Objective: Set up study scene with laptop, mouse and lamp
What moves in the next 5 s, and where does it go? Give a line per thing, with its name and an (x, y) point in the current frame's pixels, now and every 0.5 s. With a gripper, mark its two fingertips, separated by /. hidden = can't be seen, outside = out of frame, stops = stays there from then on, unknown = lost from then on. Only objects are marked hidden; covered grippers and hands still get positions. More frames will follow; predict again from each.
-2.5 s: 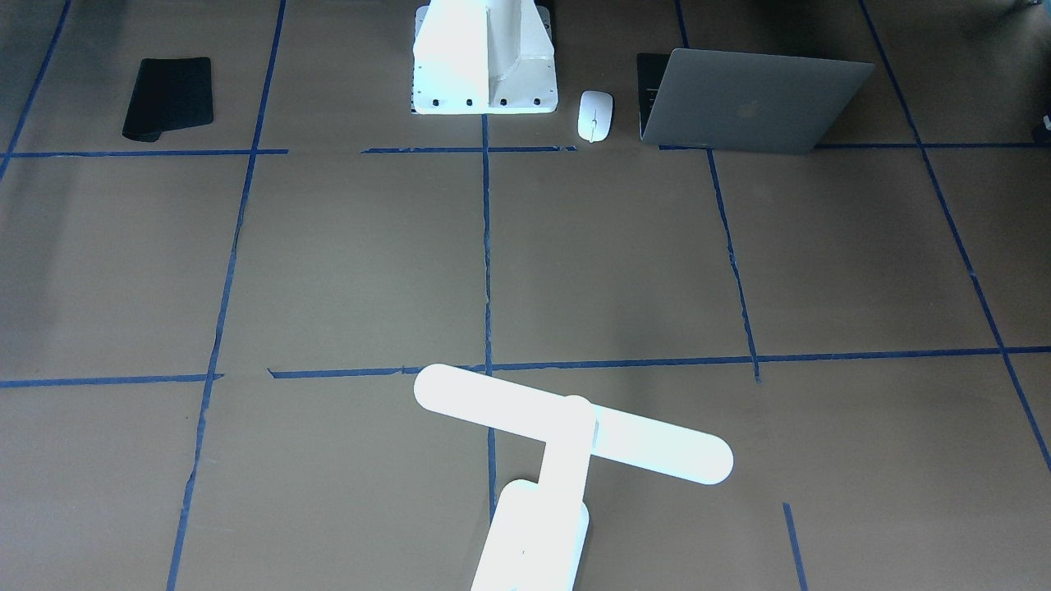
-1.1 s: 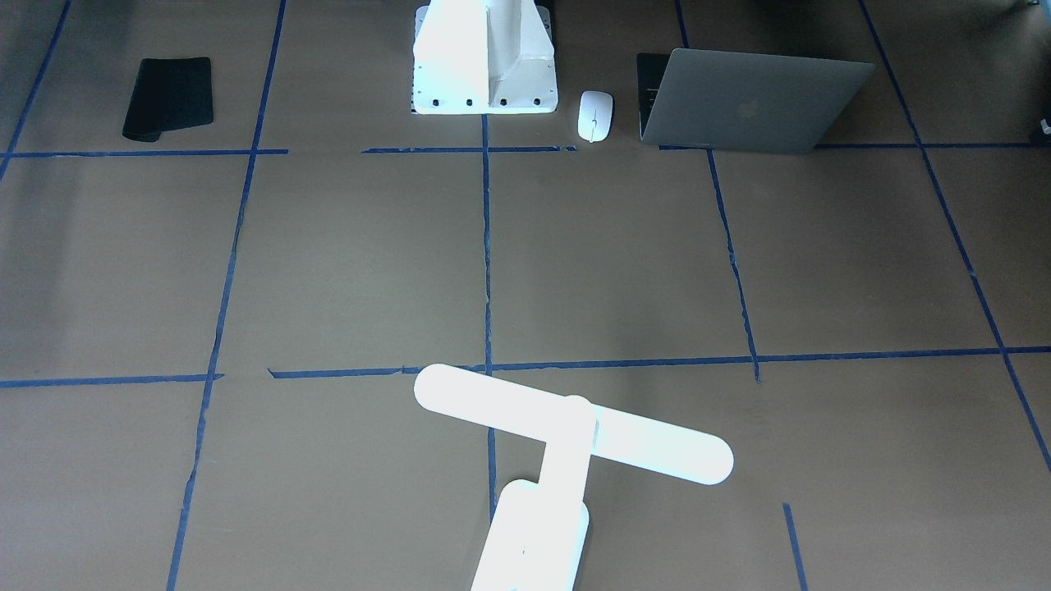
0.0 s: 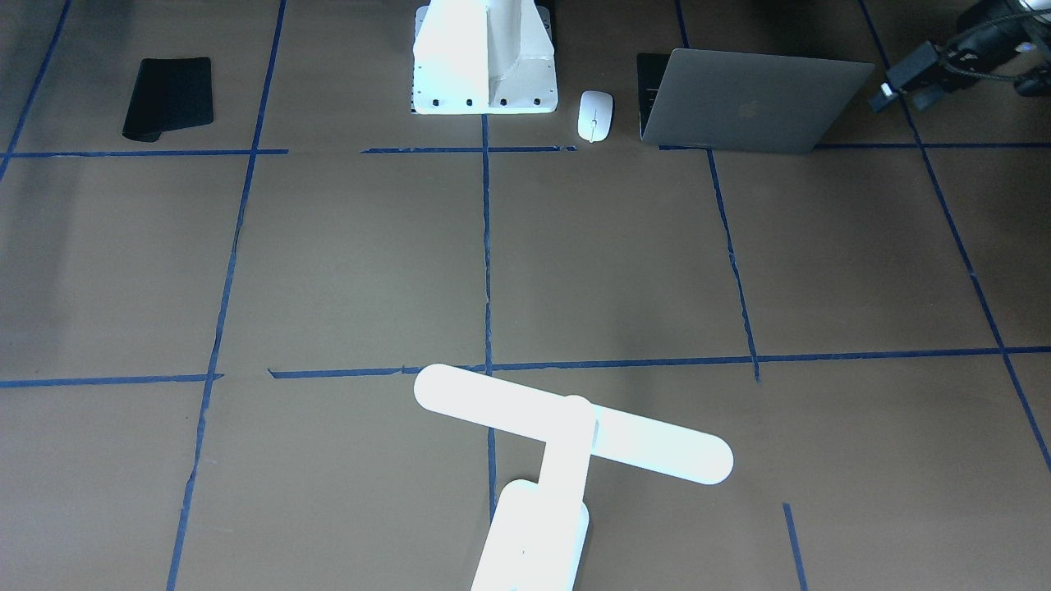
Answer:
gray laptop: (749, 102) (749, 102) (749, 102) (749, 102) (749, 102) (749, 102) (753, 109) (758, 120) (741, 144) (654, 212) (567, 280)
robot's left gripper: (912, 105)/(870, 107) (855, 50)/(824, 69) (785, 5)/(763, 39) (784, 22)/(769, 62) (786, 37)/(779, 78) (777, 51)/(771, 87) (772, 68)/(769, 85) (766, 77)/(765, 80) (777, 111)/(777, 113) (704, 180)/(704, 182) (581, 249)/(581, 251)

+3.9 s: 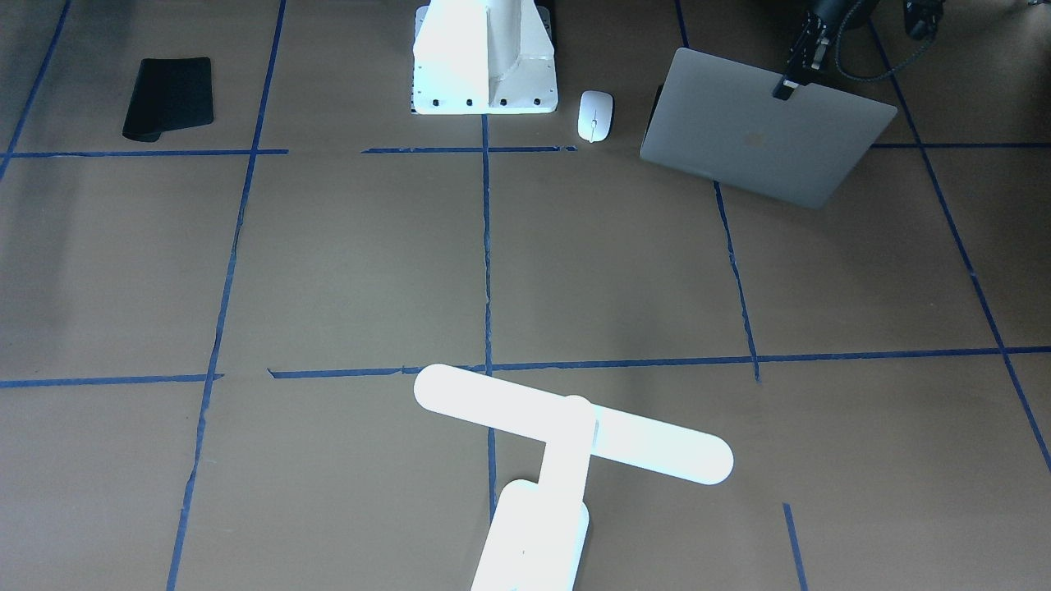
gray laptop: (762, 128) (675, 196) (587, 264) (513, 324) (500, 344) (508, 353) (510, 357) stops
robot's left gripper: (778, 97)/(778, 100) (730, 166)/(729, 168) (612, 229)/(612, 232) (510, 305)/(509, 308) (500, 348)/(499, 351) (509, 361)/(509, 364) (518, 367)/(518, 373) (524, 332)/(520, 379) (545, 271)/(536, 315) (575, 210)/(549, 246) (586, 169)/(545, 192)
robot's right gripper: outside outside outside outside outside outside outside outside outside (73, 212)/(23, 217) (112, 168)/(65, 168)

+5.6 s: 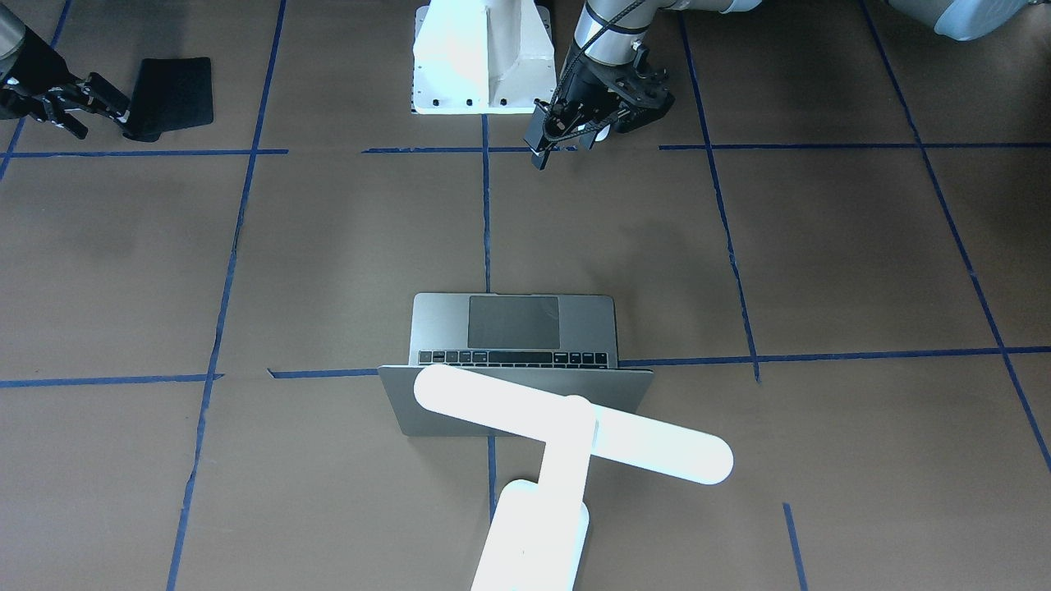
black mouse pad: (169, 97) (169, 97) (169, 97) (170, 97) (177, 98) (184, 100) (226, 158) (282, 240) (314, 303) (324, 337) (332, 356)
robot's right gripper: (127, 131)/(81, 134) (140, 131)/(91, 135) (150, 125)/(104, 128) (150, 123)/(110, 125) (138, 125)/(125, 125) (149, 126)/(149, 126) (198, 161)/(197, 161) (246, 240)/(245, 240) (269, 343)/(268, 343) (290, 403)/(290, 403) (302, 412)/(299, 411)

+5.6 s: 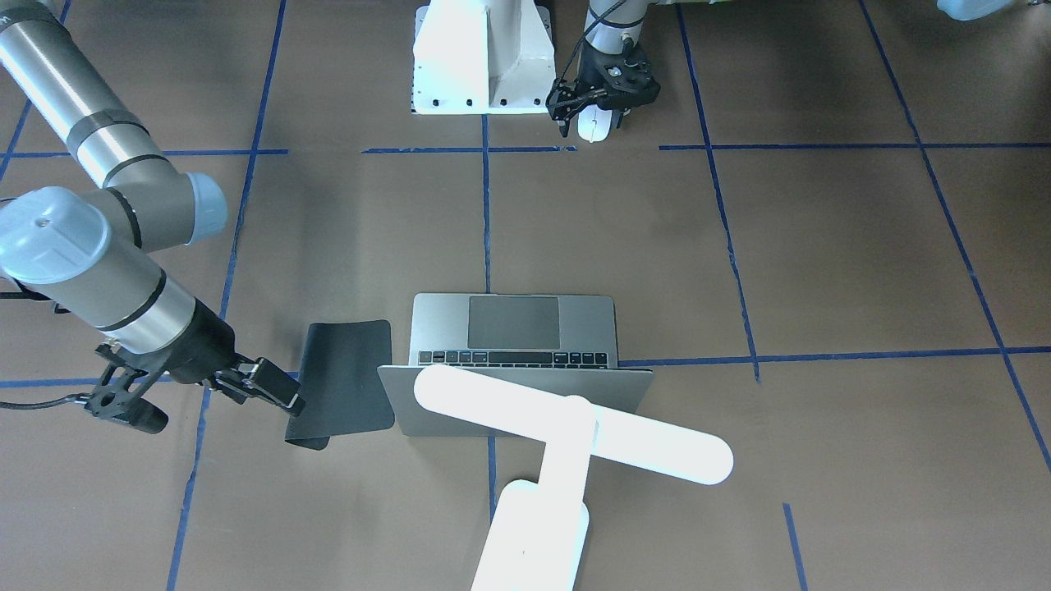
white computer mouse: (594, 115) (594, 115) (594, 115) (594, 115) (594, 115) (594, 115) (594, 115) (588, 117) (557, 128) (502, 156) (448, 184)
robot's left gripper: (612, 129)/(564, 136) (632, 119)/(583, 110) (629, 119)/(582, 102) (623, 123)/(576, 111) (616, 120)/(570, 109) (616, 120)/(571, 109) (611, 122)/(576, 113) (604, 123)/(573, 115) (570, 131)/(537, 121) (524, 155)/(490, 143) (460, 194)/(423, 183)
robot's right gripper: (305, 412)/(256, 401) (290, 403)/(239, 392) (253, 401)/(202, 392) (215, 398)/(164, 391) (221, 395)/(169, 389) (221, 392)/(169, 387) (218, 387)/(166, 382) (212, 379)/(161, 375) (175, 376)/(126, 372) (143, 377)/(95, 373) (125, 370)/(78, 365)

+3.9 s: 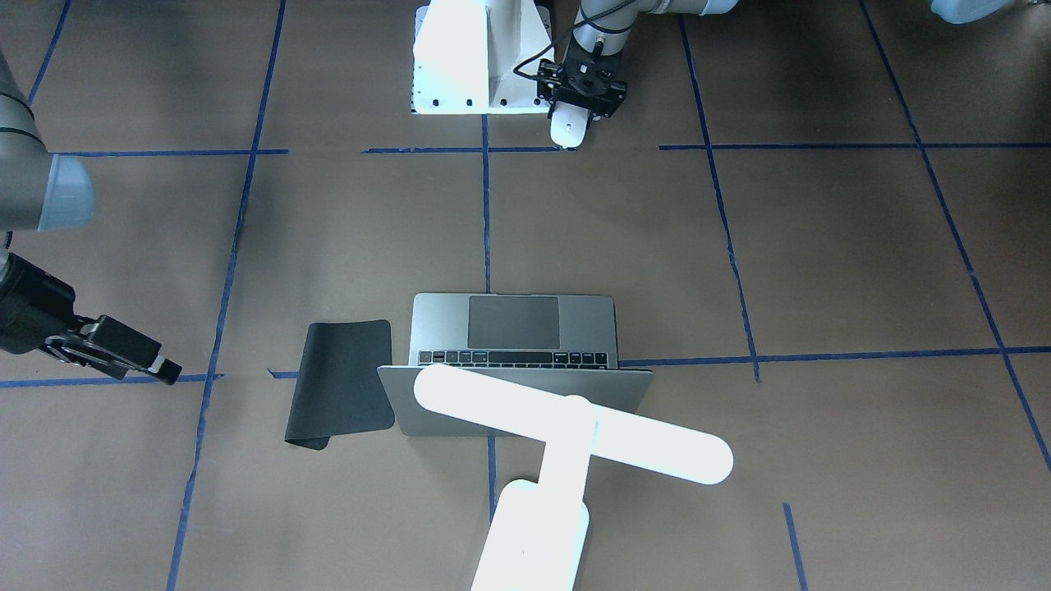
white computer mouse: (570, 122) (515, 149) (461, 177) (410, 209) (376, 261) (343, 313) (336, 337) (340, 348) (344, 360) (350, 373) (351, 376)
robot's left gripper: (583, 128)/(550, 119) (535, 147)/(501, 135) (475, 185)/(440, 173) (405, 233)/(366, 223) (364, 284)/(323, 275) (354, 321)/(313, 314) (360, 356)/(318, 352) (365, 368)/(323, 363) (366, 368)/(322, 363) (359, 362)/(303, 355) (328, 337)/(258, 328)
robot's right gripper: (185, 377)/(136, 373) (151, 377)/(102, 373) (127, 371)/(80, 367) (118, 368)/(71, 363) (111, 369)/(64, 363) (112, 370)/(65, 365) (114, 373)/(66, 367) (117, 382)/(68, 375) (118, 383)/(68, 376) (118, 382)/(69, 376) (105, 386)/(56, 379)

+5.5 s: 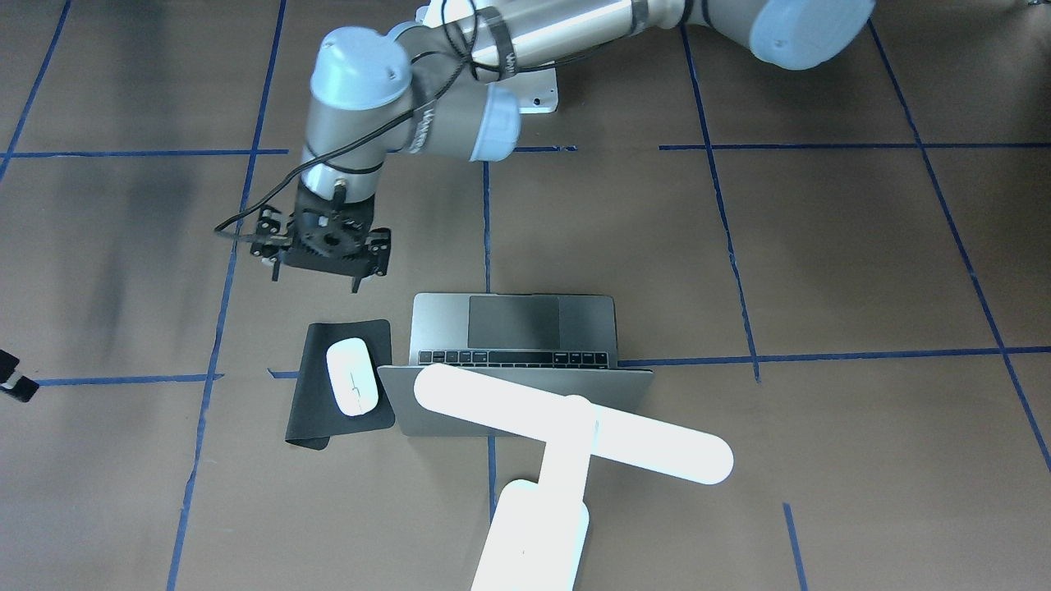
robot's left gripper: (350, 291)/(278, 279) (460, 261)/(391, 246) (627, 252)/(563, 231) (807, 264)/(743, 243) (1034, 263)/(958, 243) outside outside outside outside outside outside
robot's right gripper: (43, 393)/outside outside outside outside outside outside outside outside outside outside outside

